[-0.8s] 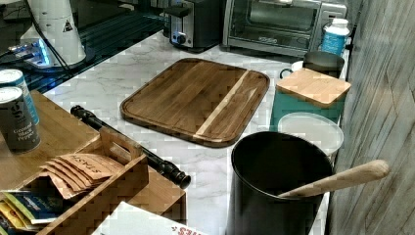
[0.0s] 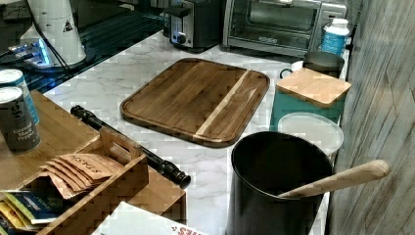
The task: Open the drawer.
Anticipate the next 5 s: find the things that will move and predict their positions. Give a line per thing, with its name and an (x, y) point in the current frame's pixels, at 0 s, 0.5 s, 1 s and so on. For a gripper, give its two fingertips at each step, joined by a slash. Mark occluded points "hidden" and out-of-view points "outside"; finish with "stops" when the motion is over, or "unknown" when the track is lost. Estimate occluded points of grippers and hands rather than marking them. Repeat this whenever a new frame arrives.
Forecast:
black robot gripper: outside outside (181, 75)/(220, 64) (162, 84)/(205, 74) (143, 97)/(189, 87) (128, 110)/(175, 101) (113, 123)/(162, 115) (109, 130)/(158, 123) (114, 136)/(162, 132) (121, 141)/(168, 137) (125, 140)/(172, 137)

